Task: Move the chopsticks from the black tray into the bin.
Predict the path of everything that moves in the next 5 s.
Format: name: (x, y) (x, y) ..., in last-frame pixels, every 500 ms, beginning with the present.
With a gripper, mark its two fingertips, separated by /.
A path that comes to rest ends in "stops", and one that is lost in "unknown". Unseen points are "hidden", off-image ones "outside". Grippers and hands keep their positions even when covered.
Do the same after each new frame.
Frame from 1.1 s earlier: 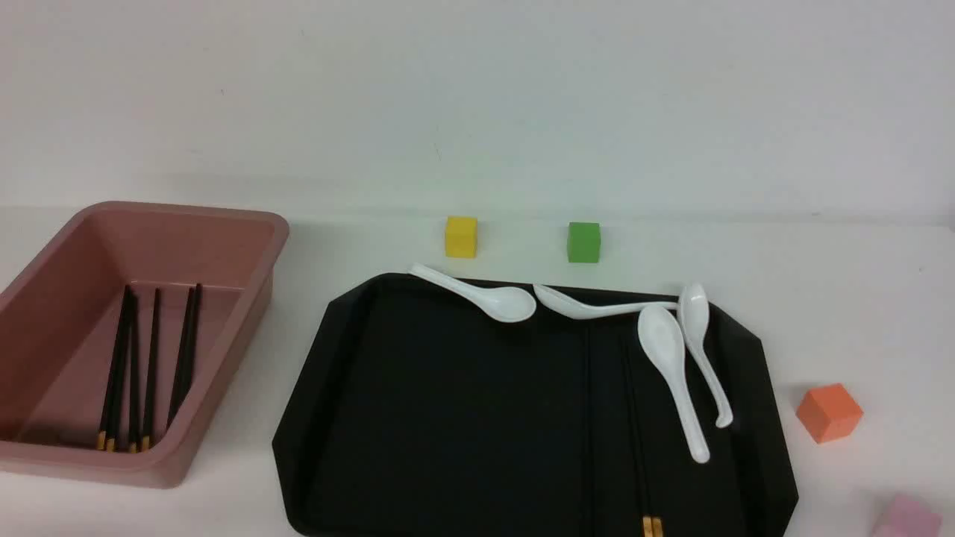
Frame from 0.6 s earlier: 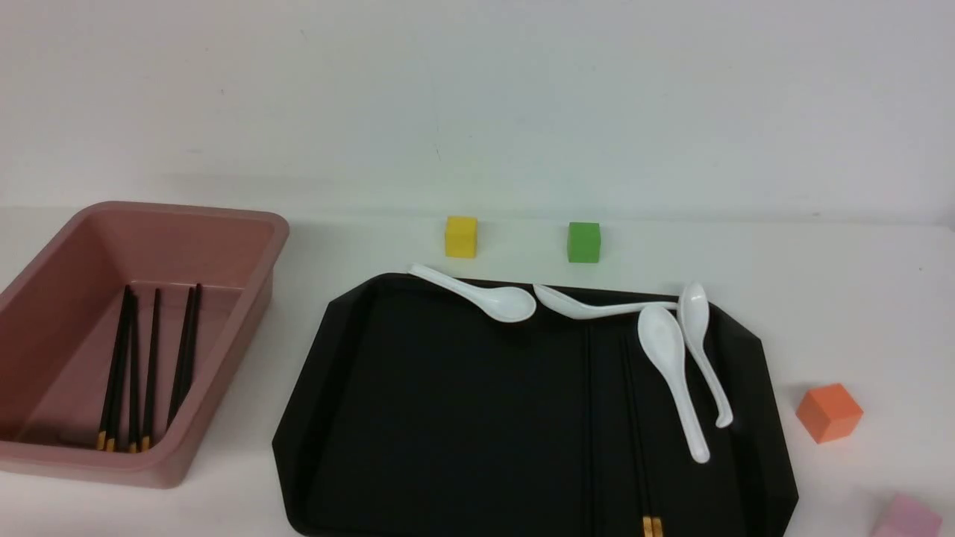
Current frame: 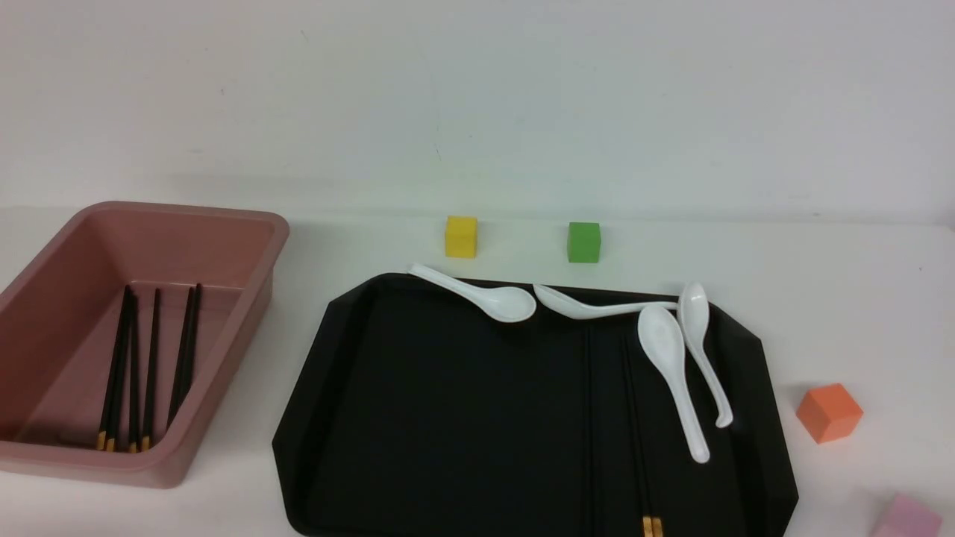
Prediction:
black chopsticks: (592, 436) (592, 436) (592, 436) (592, 436) (592, 436) (592, 436) (592, 436) (592, 436) (604, 442) (538, 397) (246, 255)
robot's right gripper: outside outside outside outside outside outside (586, 469)/(613, 467) (568, 494)/(607, 492) (591, 501)/(606, 499) (632, 481)/(649, 477) (294, 298)/(310, 298)

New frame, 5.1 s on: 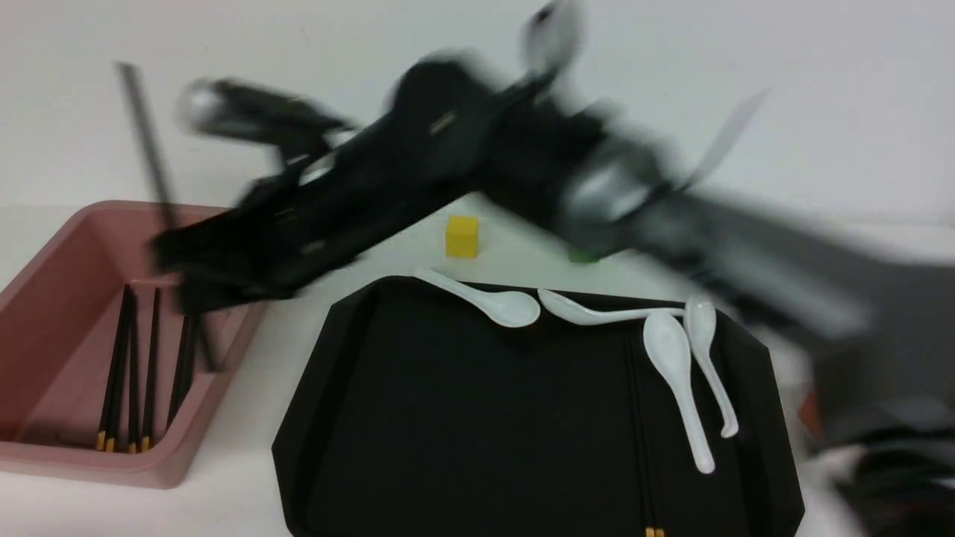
black chopsticks: (169, 218) (157, 337) (145, 357) (134, 376) stops
robot's right gripper: (182, 294)/(199, 294) (126, 329)/(161, 328) (244, 244)/(244, 244) outside (843, 392)/(845, 391) (815, 414)/(817, 412) (815, 413)/(819, 409) (886, 443)/(891, 439) outside outside outside

